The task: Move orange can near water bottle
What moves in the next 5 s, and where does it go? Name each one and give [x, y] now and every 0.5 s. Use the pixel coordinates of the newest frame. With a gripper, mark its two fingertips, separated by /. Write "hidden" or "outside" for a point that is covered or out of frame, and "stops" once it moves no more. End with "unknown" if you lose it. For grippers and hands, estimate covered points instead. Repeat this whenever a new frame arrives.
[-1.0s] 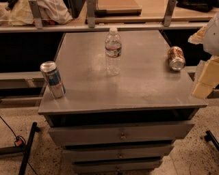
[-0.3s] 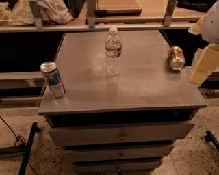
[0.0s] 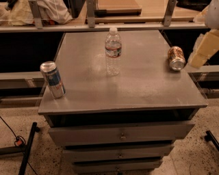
orange can: [177, 58] [177, 58] [177, 58] [177, 58] [177, 58] [177, 58] [177, 58] [176, 59] [175, 61] [172, 60] [167, 58]
robot gripper: [187, 69]/[194, 21] [185, 53]/[198, 14] [178, 42]/[201, 13] [169, 40]/[198, 18] [159, 37]/[195, 23] [159, 46]/[198, 36] [158, 53]/[196, 46] [159, 59]/[192, 53] [163, 63]/[181, 57] [161, 63]/[174, 56] [157, 62]/[168, 54]

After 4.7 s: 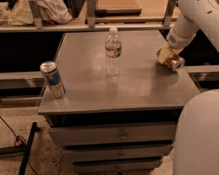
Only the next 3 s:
orange can: [171, 59] [165, 57] [158, 56] [151, 56] [147, 58] [143, 62] [138, 65]
robot gripper: [161, 63]/[172, 55] [155, 62]/[165, 53] [149, 62]/[158, 52] [143, 62]/[152, 52] [139, 65]/[147, 54] [136, 68]/[143, 57] [132, 72]/[139, 61]

